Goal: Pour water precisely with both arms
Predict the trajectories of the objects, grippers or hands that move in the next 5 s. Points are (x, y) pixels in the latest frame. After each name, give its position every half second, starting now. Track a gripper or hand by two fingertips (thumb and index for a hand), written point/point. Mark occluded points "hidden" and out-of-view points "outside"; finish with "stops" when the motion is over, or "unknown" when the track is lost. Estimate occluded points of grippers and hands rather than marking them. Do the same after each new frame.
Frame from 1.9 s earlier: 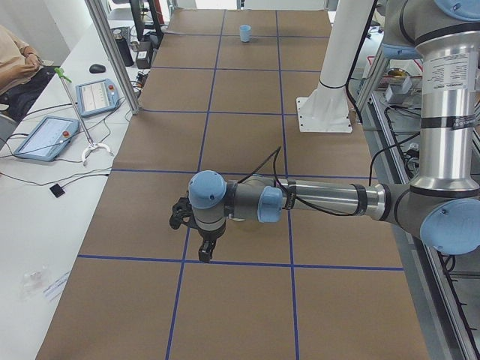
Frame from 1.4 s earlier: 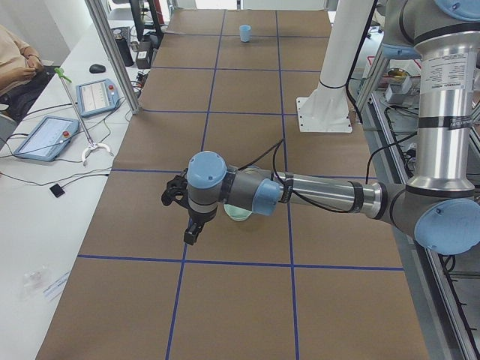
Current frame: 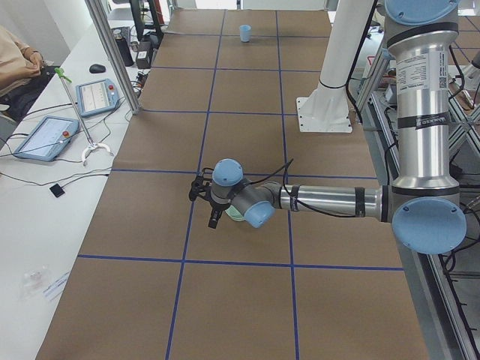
pale green bowl: (239, 210) (239, 210) hidden hidden hidden (222, 117) (228, 109) stops
robot's left gripper: (213, 224)/(221, 204) (225, 229)/(231, 210) (230, 220)/(232, 216) (230, 201)/(230, 200) (215, 160)/(215, 160) (219, 126)/(219, 126) (225, 114)/(225, 113) (223, 115)/(226, 107) (206, 121)/(213, 107) (178, 156)/(191, 143) (155, 209)/(174, 192)
robot's right gripper: (237, 7)/outside (238, 7)/(236, 0) (238, 7)/(236, 0) (239, 7)/(236, 0) (239, 7)/(236, 0) (239, 7)/(236, 0) (239, 7)/(236, 1) (239, 7)/(236, 0) (235, 5)/outside (233, 5)/(235, 0) (233, 16)/(237, 11)

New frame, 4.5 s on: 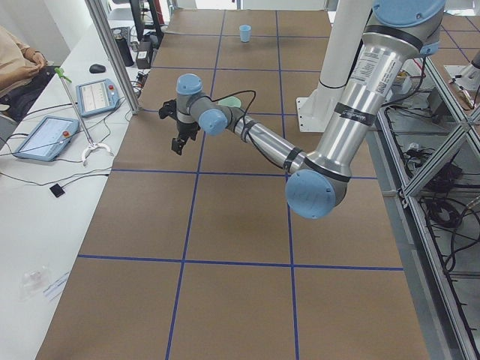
light blue cup: (245, 33) (245, 33) (245, 33) (245, 33) (245, 33) (245, 33) (245, 33) (245, 33) (245, 32) (242, 30) (237, 27)
hand on the left: (37, 57)/(41, 61) (37, 57)/(41, 61) (37, 57)/(41, 61) (37, 57)/(42, 61) (38, 56)/(43, 60) (48, 61)/(53, 65) outside outside outside outside outside
hand on the right: (40, 56)/(45, 61) (40, 56)/(45, 61) (40, 56)/(45, 61) (40, 56)/(45, 61) (40, 54)/(44, 59) (49, 59)/(54, 62) (57, 61)/(62, 63) (60, 59)/(65, 59) (63, 57)/(68, 56) stops
robot's left gripper: (180, 154)/(193, 141) (156, 206)/(174, 190) (157, 243)/(175, 222) (159, 247)/(176, 225) (159, 246)/(176, 224) (159, 246)/(176, 224) (159, 247)/(177, 225) (159, 247)/(177, 225) (160, 248)/(177, 226) (162, 251)/(179, 229) (173, 257)/(187, 233)
robot's right gripper: (233, 5)/outside (233, 16)/(237, 11) (239, 24)/(245, 19) (246, 31)/(252, 25) (246, 36)/(254, 30) (245, 36)/(253, 31) (243, 38)/(251, 33) (242, 38)/(250, 33) (241, 38)/(249, 32) (240, 37)/(246, 32) (235, 33)/(241, 28)

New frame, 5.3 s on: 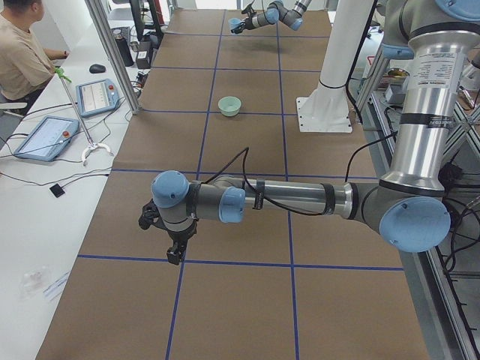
light blue cup: (235, 25) (228, 35) (222, 45) (222, 55) (228, 65) (231, 74) (232, 79) (232, 84) (233, 86) stops
hand on the left: outside outside (12, 19)/(17, 11) (11, 20)/(16, 13) (8, 23)/(12, 16) (7, 24)/(11, 18) (8, 24)/(11, 18) (9, 24)/(12, 17) (16, 26)/(20, 21) (24, 29)/(28, 25) (32, 31)/(36, 29)
robot's left gripper: (181, 260)/(193, 234) (181, 264)/(193, 237) (182, 266)/(193, 239) (183, 268)/(194, 240) (187, 269)/(197, 241) (190, 271)/(199, 243) (191, 272)/(200, 244) (192, 273)/(201, 245) (195, 277)/(203, 248) (197, 280)/(205, 251) (198, 281)/(206, 252)
robot's right gripper: (231, 33)/(235, 28) (222, 43)/(224, 37) (219, 52)/(219, 45) (222, 65)/(218, 58) (234, 74)/(226, 69) (236, 84)/(227, 79) (237, 90)/(228, 85) (239, 92)/(231, 86) (242, 92)/(234, 85) stops

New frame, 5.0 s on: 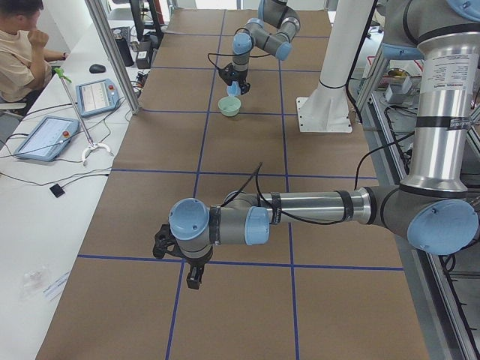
light blue cup: (233, 89) (234, 86) (235, 83) (235, 80) (235, 80) (232, 78) (227, 73) (224, 61) (221, 50) (224, 44) (225, 41)
hand on the left: (32, 31)/(36, 29) (35, 31)/(38, 28) (37, 31)/(40, 26) (40, 33)/(43, 27) (45, 36)/(47, 32) (50, 49)/(53, 48) (53, 69)/(57, 72) (51, 71)/(55, 74) (49, 73)/(53, 76) (51, 72)/(54, 74) (52, 70)/(56, 73)
hand on the right: (65, 58)/(69, 56) (65, 58)/(69, 56) (65, 58)/(69, 56) (64, 58)/(69, 56) (64, 58)/(69, 56) (62, 60)/(67, 59) (59, 65)/(62, 67) (57, 67)/(60, 70) stops
robot's left gripper: (198, 281)/(206, 252) (197, 280)/(205, 251) (197, 280)/(205, 251) (197, 278)/(205, 249) (197, 278)/(205, 249) (196, 277)/(204, 248) (195, 276)/(203, 247) (194, 274)/(202, 245) (193, 272)/(202, 243) (193, 269)/(202, 240) (192, 268)/(201, 239)
robot's right gripper: (242, 95)/(235, 87) (243, 92)/(236, 83) (245, 86)/(238, 76) (245, 84)/(238, 74) (245, 83)/(237, 73) (243, 84)/(235, 73) (235, 80)/(228, 71) (231, 71)/(225, 62) (225, 60)/(221, 52) (227, 53)/(224, 46) (225, 50)/(222, 44)

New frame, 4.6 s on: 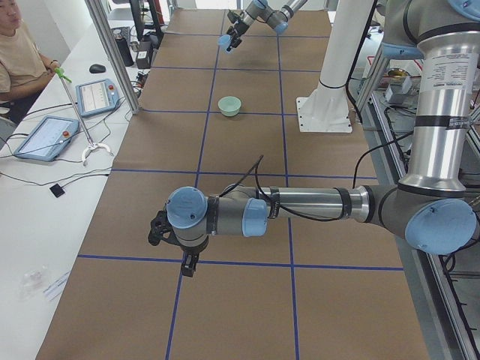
robot's left gripper: (192, 269)/(201, 240) (192, 268)/(201, 239) (191, 268)/(200, 239) (191, 268)/(200, 240) (191, 268)/(200, 240) (185, 262)/(197, 235) (171, 238)/(186, 213) (176, 196)/(187, 174) (187, 160)/(193, 141) (206, 137)/(207, 120) (226, 117)/(225, 104)
robot's right gripper: (227, 52)/(223, 46) (224, 49)/(222, 43) (224, 47)/(222, 41) (225, 47)/(222, 39) (222, 40)/(220, 33) (211, 27)/(209, 21) (206, 18)/(205, 12) (213, 13)/(211, 6) (223, 10)/(221, 3) (231, 11)/(229, 5) (232, 12)/(231, 5)

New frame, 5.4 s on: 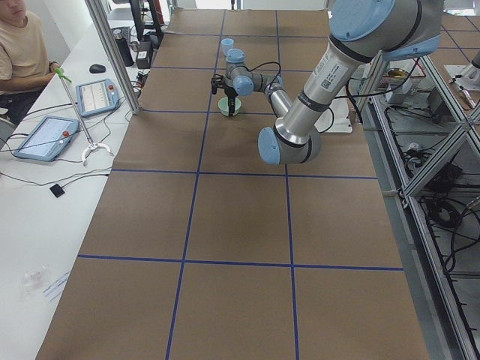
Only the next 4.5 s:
pale green bowl: (229, 106) (229, 104) (229, 103) (227, 109) (221, 133) (215, 157) (214, 179) (215, 200) (215, 210) (214, 211)
robot's left gripper: (230, 117)/(229, 105) (230, 117)/(229, 112) (230, 113)/(230, 113) (226, 109)/(227, 109) (216, 126)/(216, 126) (204, 161)/(204, 161) (209, 189)/(209, 188) (208, 208)/(208, 208) (205, 216)/(208, 212) (186, 225)/(198, 207)

